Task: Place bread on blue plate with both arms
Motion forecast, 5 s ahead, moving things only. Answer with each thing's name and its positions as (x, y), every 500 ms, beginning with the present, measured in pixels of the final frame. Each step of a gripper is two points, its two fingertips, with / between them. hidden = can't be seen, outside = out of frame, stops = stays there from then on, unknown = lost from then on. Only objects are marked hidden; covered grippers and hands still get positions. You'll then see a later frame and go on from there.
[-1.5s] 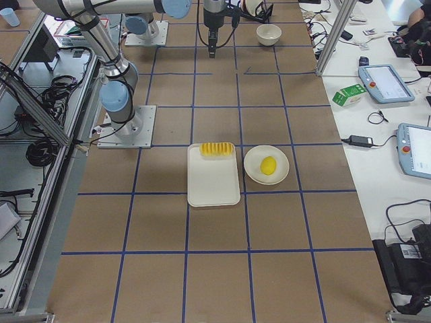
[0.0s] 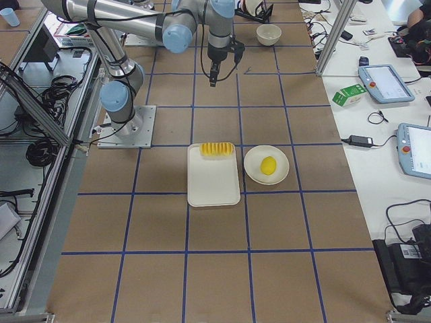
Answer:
yellow ridged bread: (217, 149) (217, 149) (217, 149) (217, 149) (217, 149) (217, 149) (216, 149) (216, 146) (220, 136) (225, 124) (228, 109)
blue plate: (229, 1) (229, 1) (229, 1) (229, 1) (229, 1) (229, 1) (229, 1) (229, 1) hidden hidden (226, 18)
right gripper: (213, 87)/(213, 83) (217, 113)/(217, 108) (222, 138)/(222, 133) (224, 152)/(224, 146) (222, 154)/(222, 147) (221, 155)/(221, 148) (220, 153)/(220, 148) (220, 149)/(221, 145) (225, 139)/(225, 134) (230, 126)/(231, 122) (232, 111)/(233, 107)

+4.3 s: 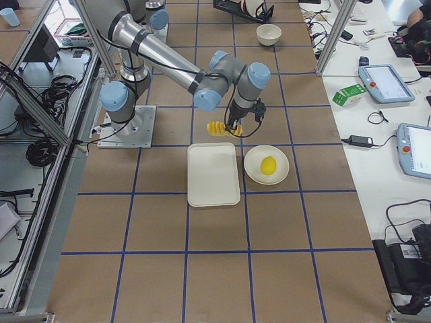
yellow ridged bread: (224, 129) (227, 115) (230, 96) (233, 77) (233, 69) (232, 66) (231, 64) stops
blue plate: hidden (226, 11) (227, 33) (228, 58) (228, 67) stops
right gripper: (229, 131)/(230, 127) (231, 118)/(232, 113) (234, 98)/(235, 94) (237, 78)/(237, 74) (237, 70)/(237, 66) (236, 68)/(236, 64) (235, 66)/(234, 62) (236, 66)/(235, 62) stops

